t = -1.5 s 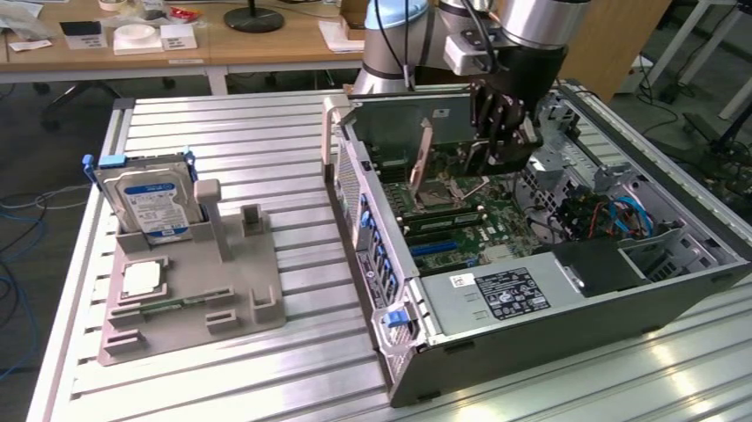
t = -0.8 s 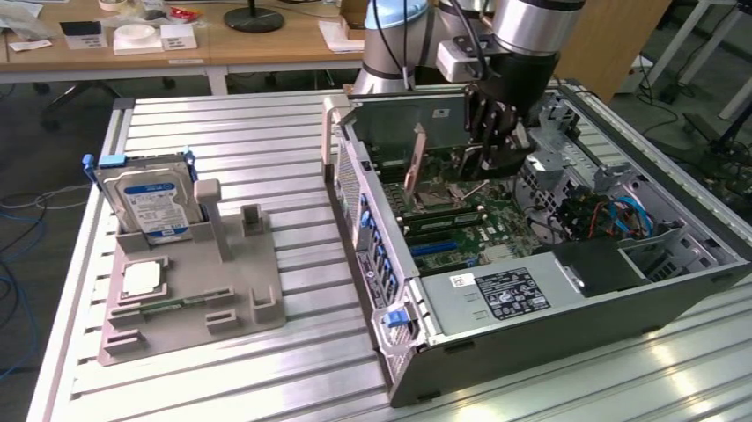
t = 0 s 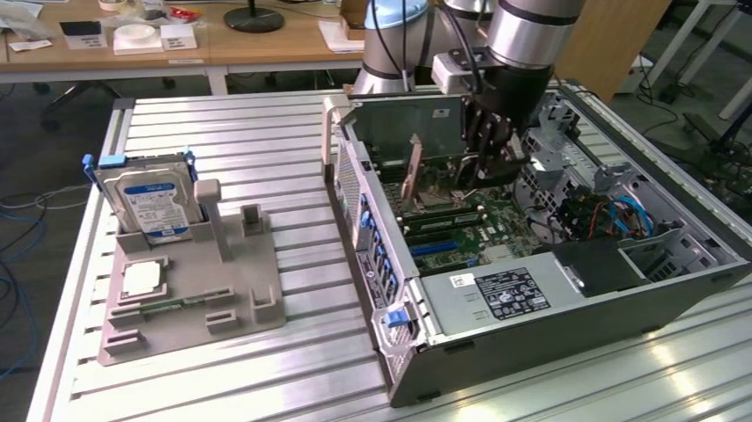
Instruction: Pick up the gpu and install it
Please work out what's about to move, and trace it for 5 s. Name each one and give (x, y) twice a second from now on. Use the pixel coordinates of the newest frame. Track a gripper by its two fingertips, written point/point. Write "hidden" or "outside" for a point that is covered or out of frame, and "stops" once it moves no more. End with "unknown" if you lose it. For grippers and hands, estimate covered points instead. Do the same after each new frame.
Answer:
graphics card: (461, 172) (458, 178) (456, 183) (454, 189) (453, 193) (453, 197) (452, 201) (450, 205) (449, 208) (448, 211) (446, 215)
black robot gripper: (478, 176)/(475, 168) (476, 182)/(472, 173) (474, 188)/(470, 179) (471, 193)/(468, 185) (470, 197)/(467, 189) (469, 201)/(466, 192) (468, 205)/(465, 197) (466, 210)/(463, 202) (464, 214)/(461, 206) (462, 216)/(458, 207) (460, 219)/(456, 211)

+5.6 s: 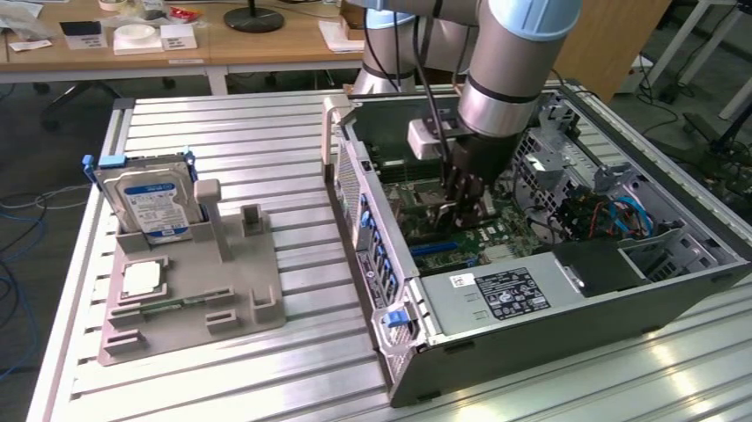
graphics card: (444, 218) (443, 220) (442, 221) (441, 223) (439, 224) (438, 226) (437, 227) stops
black robot gripper: (457, 223)/(454, 215) (456, 224)/(453, 216) (455, 226)/(452, 218) (454, 227)/(450, 219) (452, 229)/(448, 221) (450, 230)/(446, 222) (448, 232)/(445, 224) stops

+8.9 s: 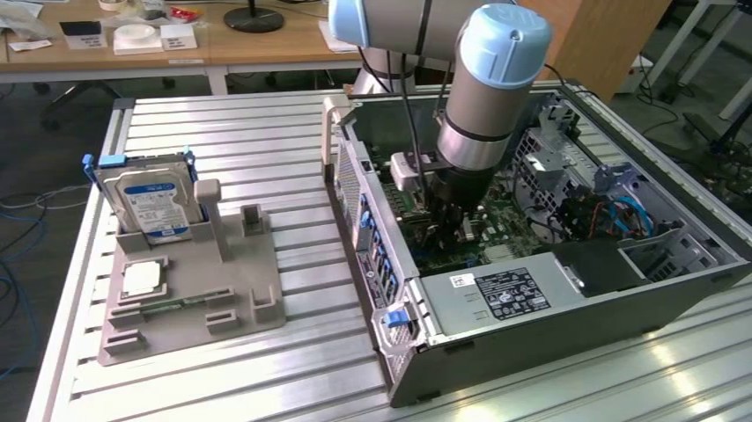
black robot gripper: (443, 245)/(439, 237) (445, 242)/(441, 231) (446, 239)/(442, 226) (448, 237)/(444, 221) (450, 234)/(445, 216) (451, 227)/(447, 210) (452, 221)/(448, 208) stops

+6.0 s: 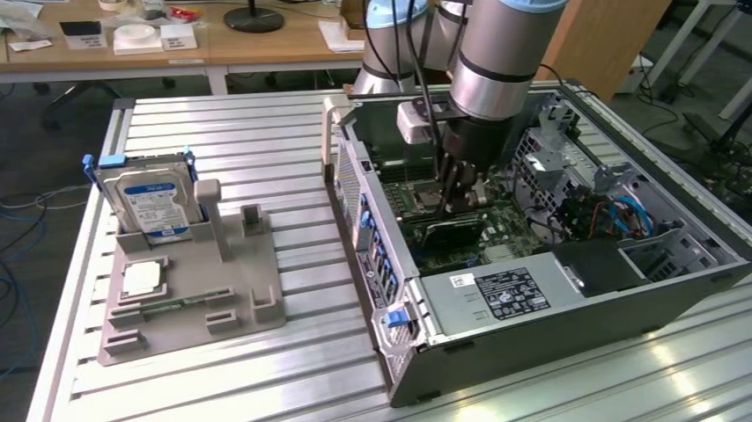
black robot gripper: (443, 212)/(441, 207) (439, 212)/(437, 207) (435, 213)/(433, 208) (431, 213)/(429, 209) (425, 214)/(423, 210) (420, 215)/(418, 211) (417, 217)/(415, 212) (416, 219)/(413, 214) (415, 221)/(413, 216) stops

